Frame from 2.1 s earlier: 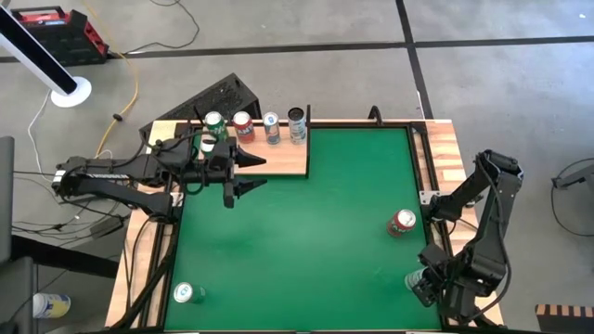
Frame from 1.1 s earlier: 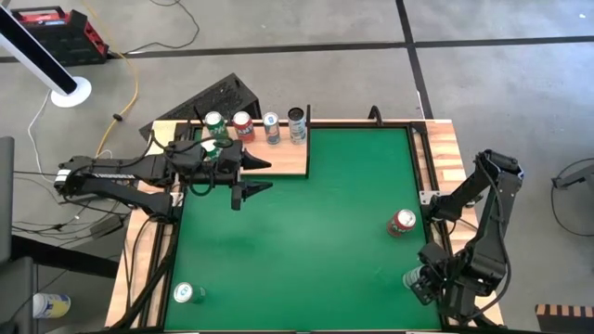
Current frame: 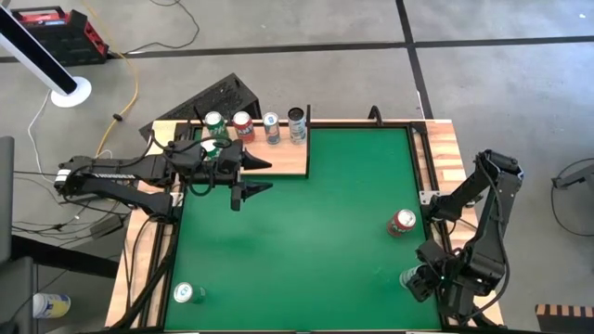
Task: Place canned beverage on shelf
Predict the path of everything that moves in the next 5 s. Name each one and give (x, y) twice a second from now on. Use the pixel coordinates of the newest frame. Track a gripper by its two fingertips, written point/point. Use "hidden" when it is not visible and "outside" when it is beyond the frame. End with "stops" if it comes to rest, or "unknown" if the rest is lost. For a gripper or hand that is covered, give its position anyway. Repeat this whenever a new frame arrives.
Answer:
silver can with black lid: (417, 276) (417, 276) (410, 279) (347, 233) (297, 187) (291, 155) (293, 147) (291, 148) (291, 152) stops
robot's left gripper: (272, 166)/(272, 184) (272, 166)/(272, 184) (272, 166)/(272, 184) (272, 166)/(272, 186) (259, 157)/(257, 176) (255, 141)/(256, 159) (256, 132)/(260, 148) stops
robot's right gripper: (415, 282)/(434, 270) (418, 280)/(434, 270) (412, 281)/(426, 271) (363, 253)/(372, 239) (304, 186)/(310, 172) (300, 153)/(299, 137) (302, 146)/(300, 131) (300, 150)/(296, 134) (300, 156)/(296, 141) stops

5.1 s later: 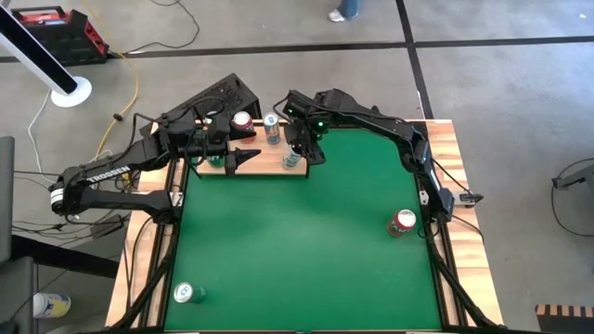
robot's left gripper: (256, 134)/(260, 150) (256, 134)/(260, 149) (256, 134)/(260, 149) (263, 134)/(269, 150) (268, 144)/(269, 146) (278, 149)/(278, 149) (276, 150)/(276, 150) (279, 143)/(279, 143) (282, 149)/(282, 149) (287, 156)/(287, 156) (288, 159)/(288, 159)
robot's right gripper: (303, 157)/(300, 140) (302, 156)/(299, 139) (302, 154)/(299, 136) (308, 144)/(307, 125) (328, 129)/(329, 110) (333, 127)/(333, 110) (337, 123)/(337, 107) (339, 124)/(336, 109) (339, 124)/(336, 110) (339, 126)/(336, 111) (337, 134)/(334, 121)

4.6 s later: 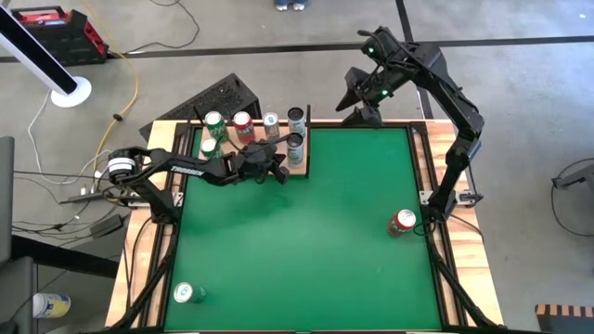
robot's left gripper: (287, 156)/(287, 156) (289, 159)/(289, 159) (291, 162)/(291, 162) (284, 156)/(284, 156) (285, 149)/(285, 149) (285, 151)/(285, 151) (288, 161)/(288, 161) (287, 180)/(287, 180) (267, 183)/(267, 183) (259, 196)/(259, 196) (259, 220)/(259, 220)
robot's right gripper: (339, 126)/(336, 112) (337, 135)/(333, 122) (336, 135)/(332, 122) (332, 137)/(328, 123) (332, 144)/(327, 130) (332, 144)/(327, 131) (333, 177)/(319, 165) (303, 216)/(294, 196) (317, 209)/(313, 192) (351, 209)/(348, 196) (351, 216)/(346, 202)

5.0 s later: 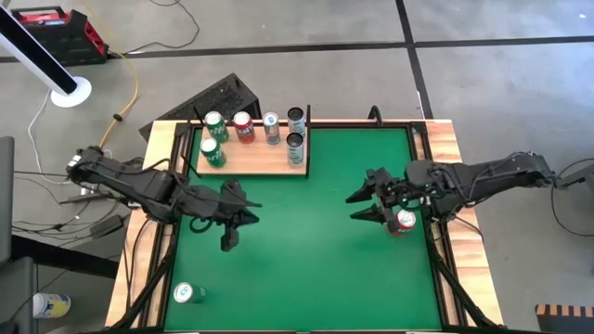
slim green can: (189, 293) (189, 293) (189, 293) (189, 293) (189, 293) (189, 293) (189, 293) (195, 287) (225, 259) (247, 219) (258, 165)
robot's left gripper: (259, 220)/(259, 220) (246, 254)/(246, 254) (221, 281)/(221, 281) (206, 283)/(201, 293) (198, 281)/(187, 306) (193, 289)/(179, 314) (192, 285)/(176, 308) (191, 284)/(177, 300) (206, 268)/(196, 283) (245, 207)/(242, 223) (253, 153)/(255, 167)
robot's right gripper: (351, 216)/(346, 202) (335, 223)/(332, 209) (334, 221)/(331, 206) (332, 214)/(330, 200) (332, 214)/(330, 200) (332, 215)/(330, 200) (332, 215)/(330, 200) (332, 215)/(330, 200) (332, 215)/(330, 200) (333, 214)/(331, 201) (330, 202)/(329, 190)

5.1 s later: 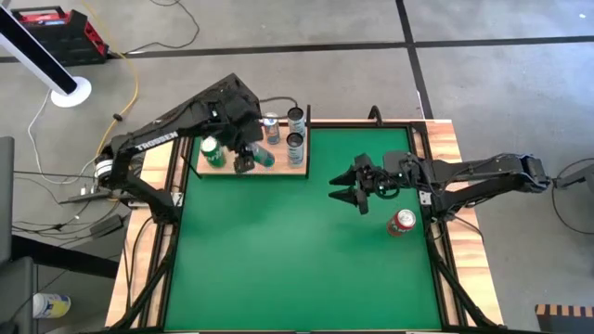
robot's left gripper: (252, 147)/(255, 160) (260, 141)/(260, 154) (264, 147)/(264, 159) (266, 141)/(266, 159) (261, 136)/(262, 154) (255, 149)/(260, 164) (259, 165)/(259, 166) (264, 159)/(264, 159) (265, 158)/(265, 158) (264, 161)/(264, 161) (269, 161)/(269, 161)
robot's right gripper: (329, 196)/(329, 185) (327, 188)/(329, 178) (328, 192)/(329, 182) (328, 193)/(329, 183) (329, 195)/(330, 184) (330, 202)/(330, 190) (331, 202)/(332, 191) (331, 202)/(332, 191) (331, 203)/(332, 191) (331, 202)/(332, 192) (332, 209)/(332, 198)

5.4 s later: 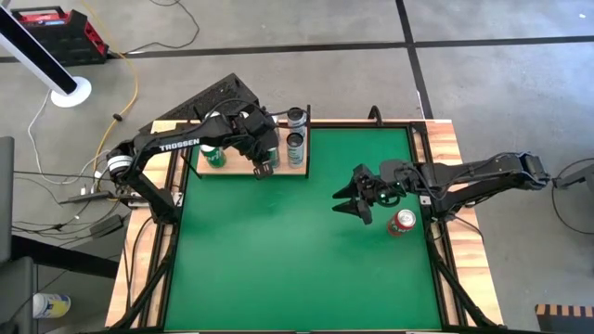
red soda can: (401, 223) (401, 223) (401, 223) (401, 223) (401, 223) (401, 223) (401, 223) (401, 223) (392, 220) (358, 210) hidden
robot's left gripper: (270, 159)/(270, 159) (270, 161)/(270, 161) (269, 156)/(269, 156) (277, 156)/(277, 156) (277, 160)/(277, 160) (277, 159)/(277, 159) (275, 161)/(275, 161) (275, 162)/(275, 162) (268, 168)/(268, 168) (265, 207)/(265, 207) (260, 216)/(257, 224)
robot's right gripper: (332, 209)/(332, 198) (332, 209)/(333, 198) (370, 225)/(373, 213) (402, 214)/(414, 203) (406, 219)/(418, 208) (405, 222)/(421, 207) (402, 221)/(418, 207) (400, 227)/(417, 213) (395, 227)/(408, 215) (346, 216)/(360, 203) (292, 216)/(303, 200)

